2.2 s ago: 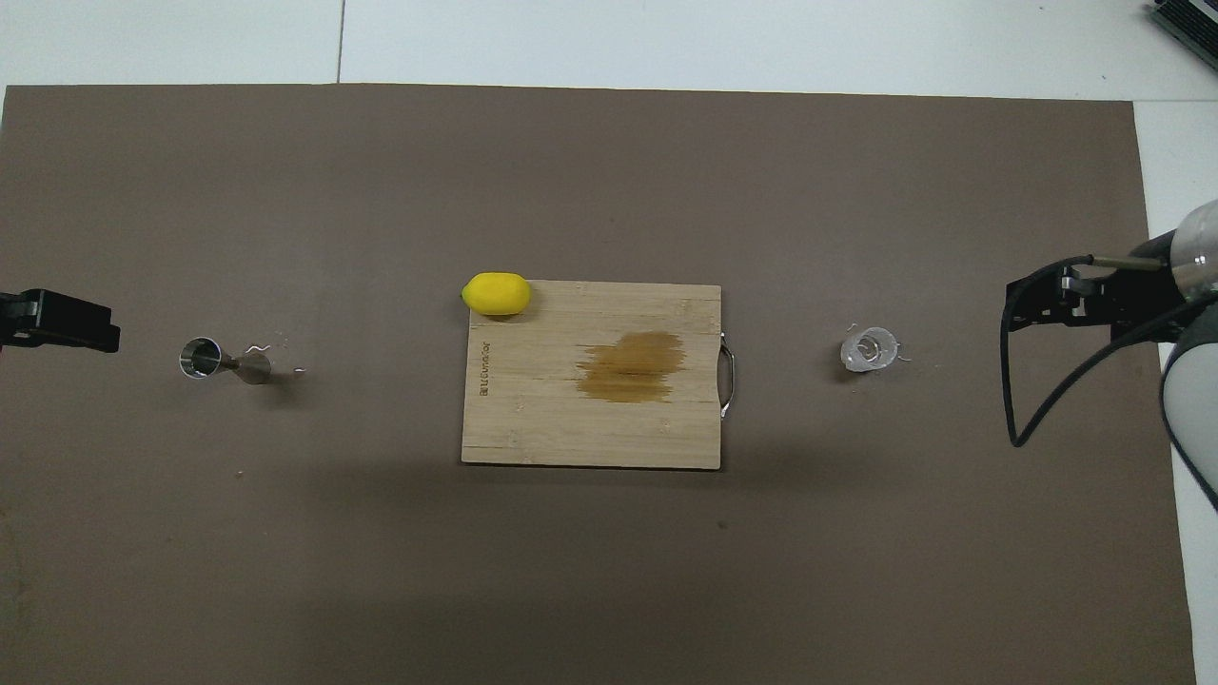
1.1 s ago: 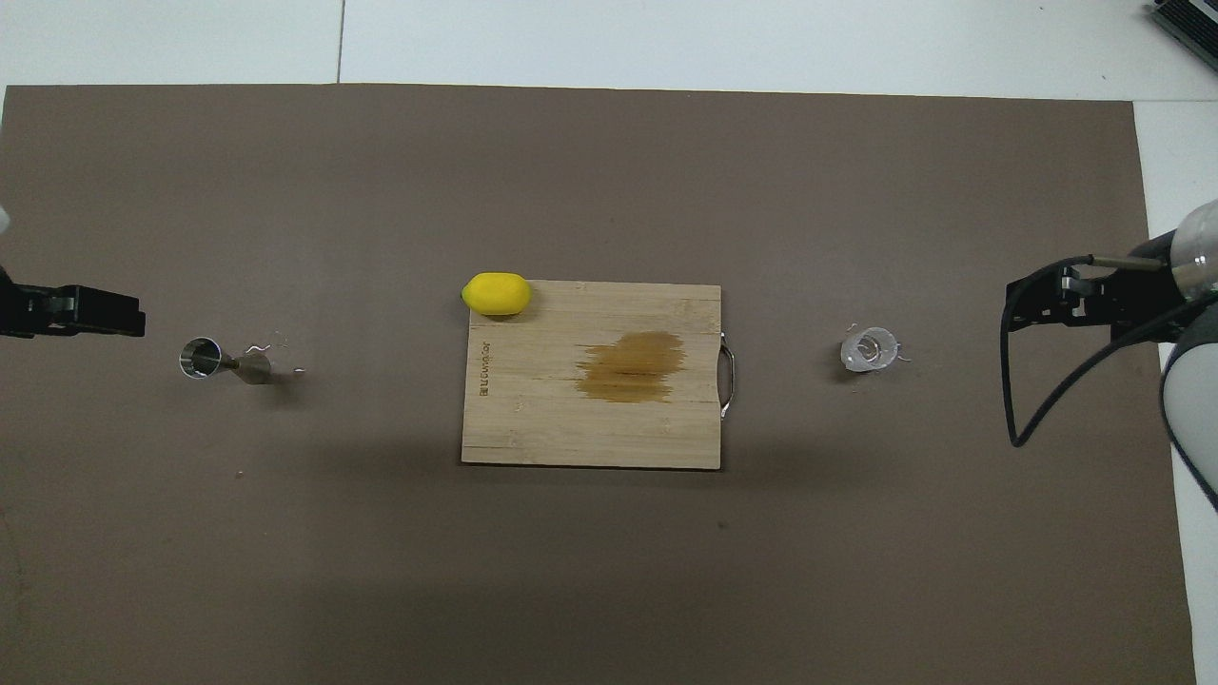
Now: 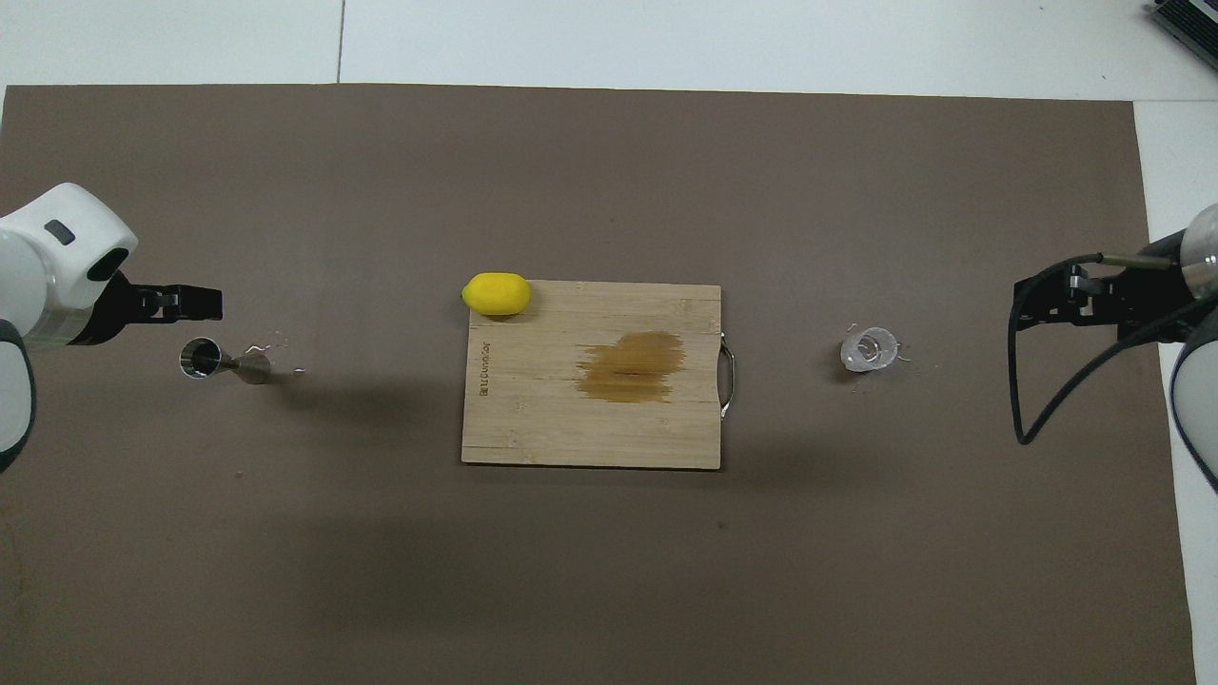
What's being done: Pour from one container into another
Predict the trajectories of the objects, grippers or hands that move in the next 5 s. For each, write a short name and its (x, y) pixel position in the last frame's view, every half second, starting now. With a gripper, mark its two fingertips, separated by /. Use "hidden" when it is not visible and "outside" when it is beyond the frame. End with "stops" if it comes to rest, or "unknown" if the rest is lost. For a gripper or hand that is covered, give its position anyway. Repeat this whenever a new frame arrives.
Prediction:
robot's left gripper: (215, 307)/(130, 312) (219, 308)/(134, 312) (240, 313)/(156, 316) (194, 293)/(119, 290) (173, 303)/(113, 284) (140, 345)/(114, 286) (152, 350)/(145, 296) (145, 383)/(149, 317) (192, 408)/(200, 338) (202, 415)/(211, 345) (205, 399)/(209, 330)
robot's right gripper: (1118, 335)/(1017, 319) (1101, 329)/(1001, 316) (1101, 329)/(1001, 312) (1106, 317)/(1005, 300) (1088, 311)/(991, 295) (1071, 323)/(973, 309) (1064, 338)/(968, 324) stops

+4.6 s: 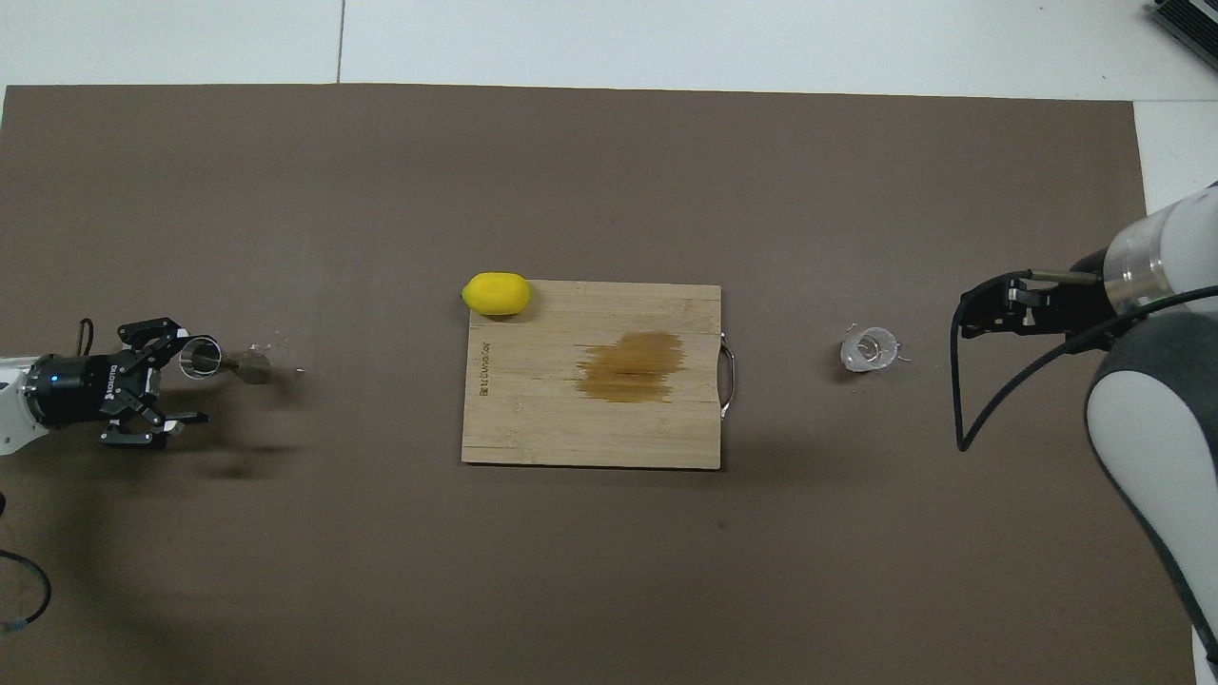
metal jigger: (225, 362) (225, 362) (225, 362) (225, 362) (225, 362) (225, 362) (225, 361) (226, 360) (233, 359) (241, 358) (287, 349)
robot's left gripper: (202, 413)/(211, 344) (204, 394)/(208, 326) (206, 380)/(206, 309) (209, 383)/(206, 312) (206, 389)/(204, 318) (209, 379)/(207, 324) (201, 379)/(198, 324) (203, 371)/(201, 331) (203, 371)/(201, 331) (217, 368)/(216, 329) (266, 361)/(268, 321)

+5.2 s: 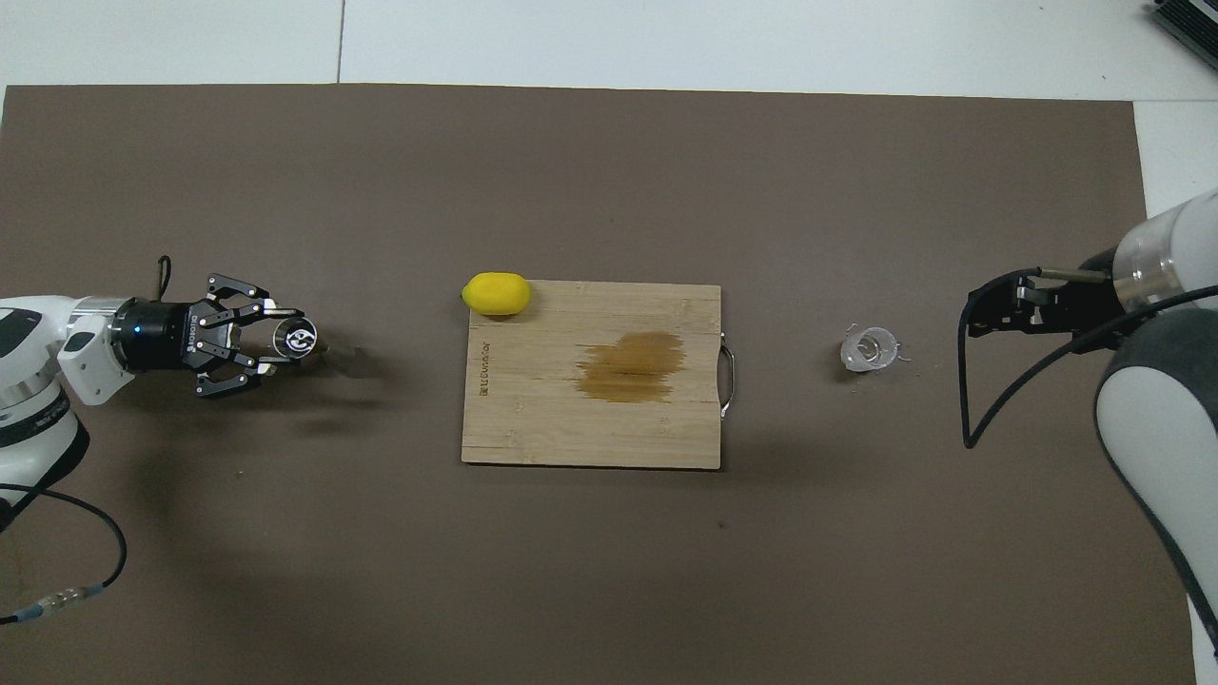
metal jigger: (310, 346) (367, 364) (465, 367) (563, 369) (630, 367) stops
robot's left gripper: (298, 357)/(302, 316) (355, 380)/(362, 338) (463, 383)/(465, 340) (567, 386)/(566, 344) (636, 385)/(629, 343) (634, 380)/(626, 340) (636, 383)/(627, 343) (627, 402)/(610, 332) (599, 391)/(579, 320) (532, 385)/(515, 313) (444, 402)/(434, 328)
robot's right gripper: (1071, 341)/(974, 326) (1071, 341)/(974, 326) (1071, 341)/(974, 326) (1071, 341)/(974, 326) (1071, 341)/(974, 326) (1071, 341)/(974, 326) (1071, 341)/(974, 326) (1071, 335)/(975, 318) (1048, 354)/(973, 299) (1018, 376)/(980, 301) (988, 395)/(964, 324)

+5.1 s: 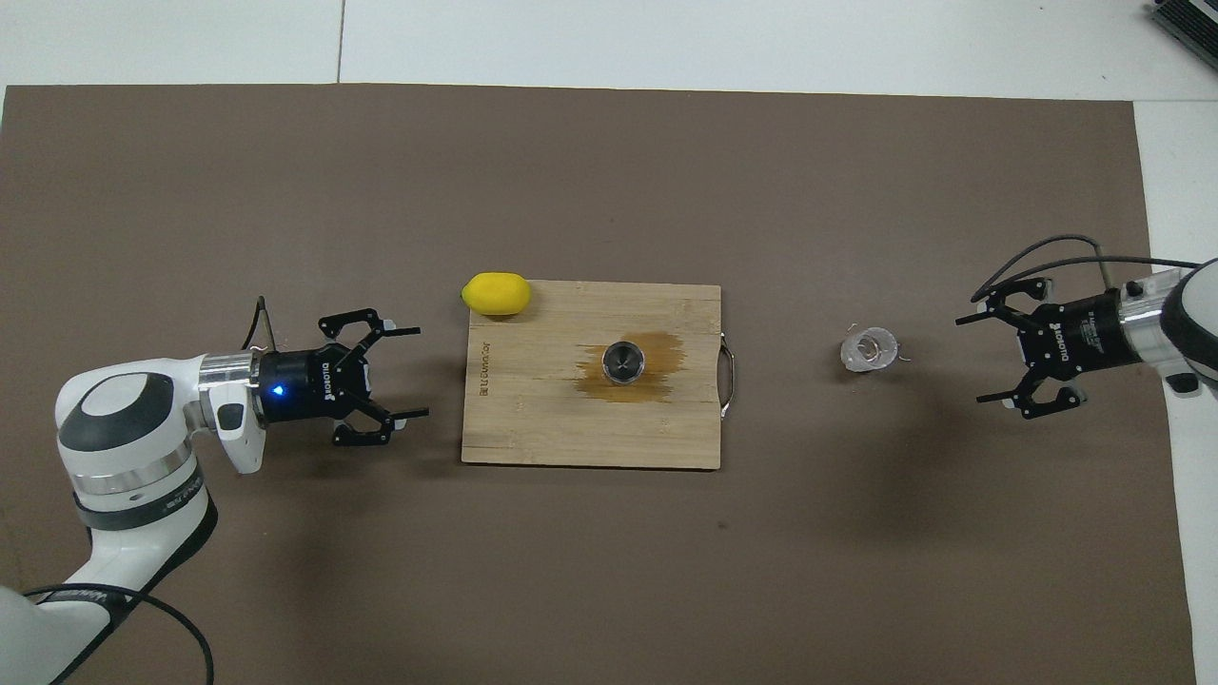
small clear cup: (870, 350) (870, 350) (870, 350) (864, 346) (844, 329) (804, 315) (732, 310) (678, 320) (653, 348) (658, 348) hidden
robot's left gripper: (429, 405)/(420, 331) (313, 418)/(319, 343) (198, 413)/(224, 339) (135, 410)/(176, 332) (139, 412)/(171, 319) (164, 438)/(179, 336) (164, 467)/(148, 362) (192, 484)/(111, 415) (164, 475)/(75, 416) (143, 475)/(51, 417) (107, 466)/(4, 424)
robot's right gripper: (980, 395)/(958, 325) (925, 401)/(910, 336) (887, 391)/(875, 327) (873, 388)/(862, 325) (856, 364)/(852, 329) (793, 332)/(792, 294) (718, 336)/(716, 296) (678, 340)/(674, 299) (669, 363)/(657, 323) (686, 361)/(667, 323) (679, 358)/(656, 322)

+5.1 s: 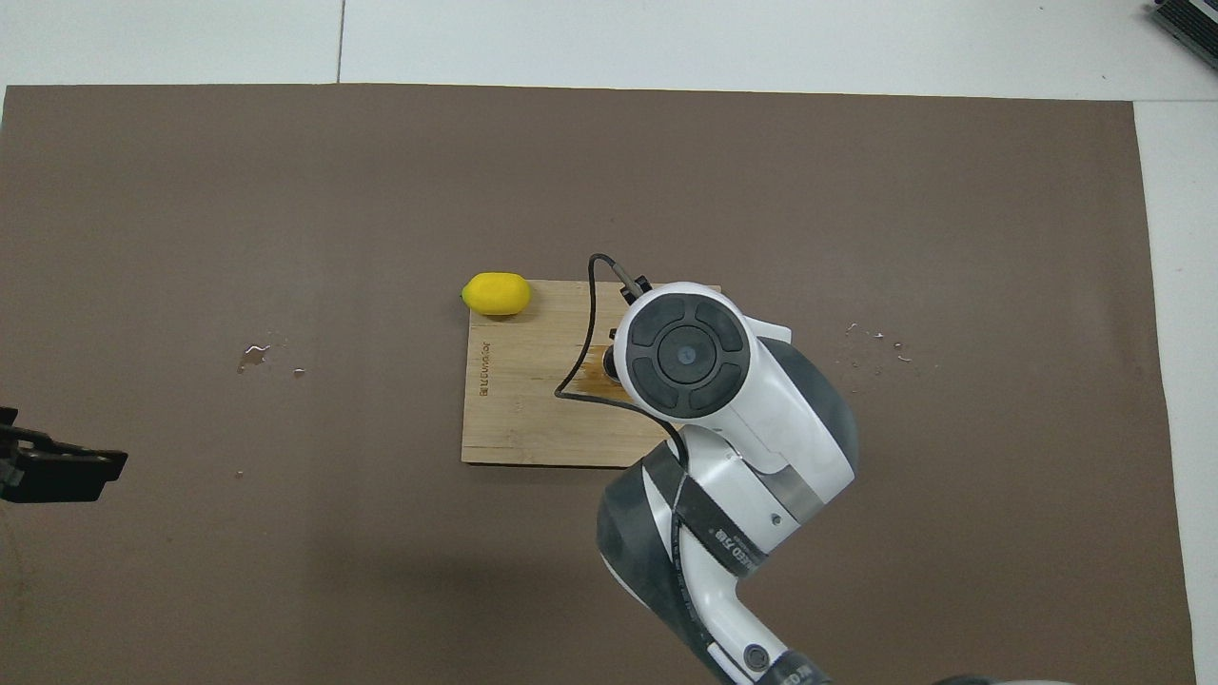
small clear cup: hidden hidden hidden hidden hidden hidden hidden (653, 339) (701, 332) (786, 338) (859, 353)
robot's left gripper: (110, 463)/(5, 423) (109, 423)/(9, 393) (143, 363)/(47, 337) (172, 334)/(77, 315) (161, 333)/(65, 316) stops
robot's right gripper: (679, 357)/(656, 322) (679, 357)/(653, 323) (679, 355)/(653, 322) (676, 349)/(648, 316) (671, 348)/(644, 315) (665, 344)/(638, 311) (658, 342)/(638, 305) (662, 344)/(648, 304) (697, 348)/(689, 309) (790, 358)/(785, 322) (850, 372)/(846, 336)

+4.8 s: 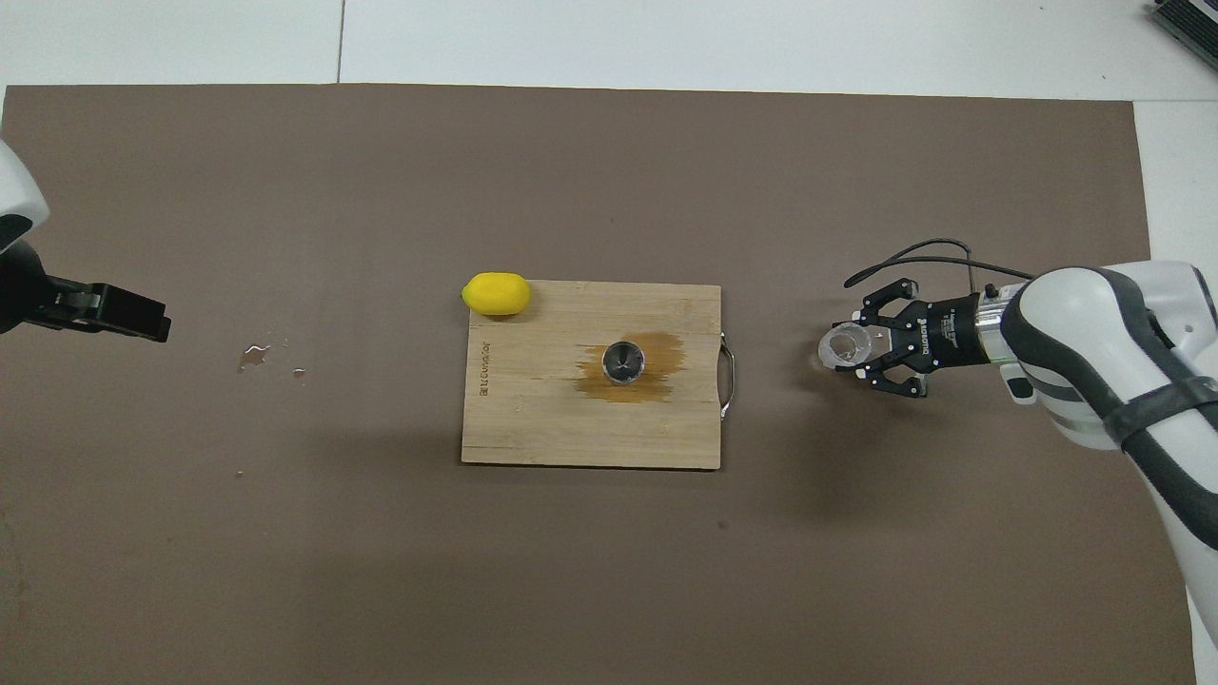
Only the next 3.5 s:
small clear cup: (845, 346) (866, 356) stops
robot's right gripper: (834, 366)/(831, 330) (859, 374)/(856, 338) (875, 373)/(869, 305) (870, 372)/(829, 313) (931, 334)/(861, 306) (1020, 308)/(933, 284) (1105, 308)/(1006, 288) (1100, 331)/(1000, 326)

